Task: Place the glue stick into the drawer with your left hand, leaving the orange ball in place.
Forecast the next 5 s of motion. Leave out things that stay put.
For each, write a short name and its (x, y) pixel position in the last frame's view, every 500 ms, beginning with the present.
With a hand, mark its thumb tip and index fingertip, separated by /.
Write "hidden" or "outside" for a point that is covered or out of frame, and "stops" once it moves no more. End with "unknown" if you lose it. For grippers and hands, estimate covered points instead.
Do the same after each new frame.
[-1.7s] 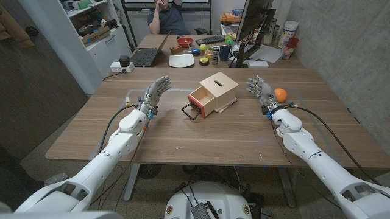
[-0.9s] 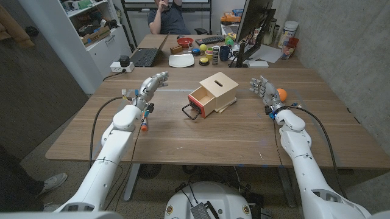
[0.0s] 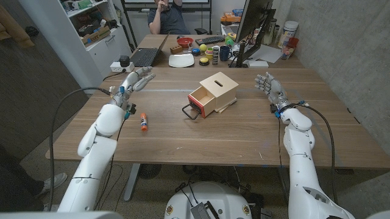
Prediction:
left robot hand: (155, 75)/(151, 68) (155, 79)/(150, 67) (156, 83)/(148, 66) (153, 88)/(144, 70) (149, 92)/(137, 73) (147, 95)/(131, 79) (148, 100)/(129, 86) (150, 105)/(131, 92) (151, 110)/(132, 100) (151, 114)/(132, 107) (150, 117)/(134, 114)
right robot hand: (267, 72)/(257, 75) (269, 72)/(259, 75) (272, 71)/(261, 74) (273, 70)/(262, 73) (276, 67)/(263, 70) (277, 64)/(265, 67) (279, 63)/(266, 67) (280, 62)/(267, 66) stops

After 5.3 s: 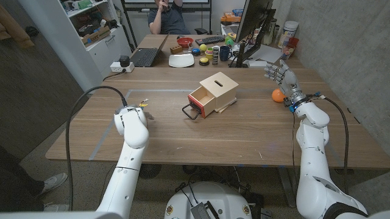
left robot hand: (149, 119)/(135, 117) (147, 120)/(137, 119) (146, 120)/(139, 120) (146, 120)/(140, 119) (146, 120)/(140, 119) (146, 118)/(139, 117) (144, 113)/(138, 112) (142, 106)/(136, 105) (143, 100)/(136, 98) (146, 93)/(139, 91) (150, 88)/(144, 86)

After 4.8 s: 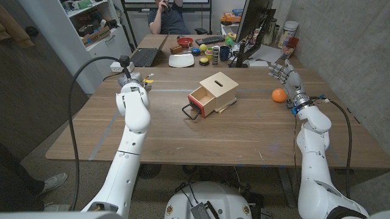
orange glue stick: hidden hidden (155, 86) (160, 84) (166, 83) (173, 82) (178, 83) (181, 84) (184, 85) (188, 88) (189, 90)
left robot hand: (148, 89)/(142, 87) (153, 86)/(147, 83) (157, 84)/(152, 81) (162, 83)/(158, 80) (167, 82)/(164, 79) (174, 82)/(172, 78) (179, 82)/(178, 79) (183, 83)/(181, 79) (185, 84)/(184, 80) (189, 87)/(188, 83) (190, 89)/(189, 86)
right robot hand: (286, 59)/(271, 63) (288, 59)/(272, 63) (290, 60)/(273, 63) (292, 60)/(274, 63) (293, 60)/(275, 63) (294, 60)/(275, 63) (295, 60)/(276, 63) (296, 60)/(277, 63) (297, 60)/(278, 63) stops
human hand: (165, 6)/(168, 5) (165, 6)/(168, 5) (165, 6)/(168, 5) (165, 6)/(167, 5) (165, 6)/(167, 4) (165, 6)/(167, 4) (165, 6)/(167, 4) (164, 6)/(166, 4) (157, 5)/(157, 2) (154, 4)/(155, 1) (154, 4)/(155, 1)

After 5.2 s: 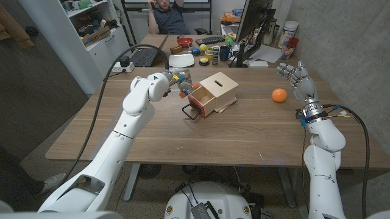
orange glue stick: (189, 91) (193, 91) (198, 95) (198, 97) stops
left robot hand: (191, 90)/(188, 87) (195, 91)/(191, 89) (200, 94)/(195, 93) (200, 96)/(195, 96) (200, 96)/(194, 96) (202, 93)/(194, 95) (204, 91)/(194, 94) (205, 89)/(194, 91) (204, 85)/(194, 87) (203, 81)/(194, 83) (203, 77)/(193, 78)

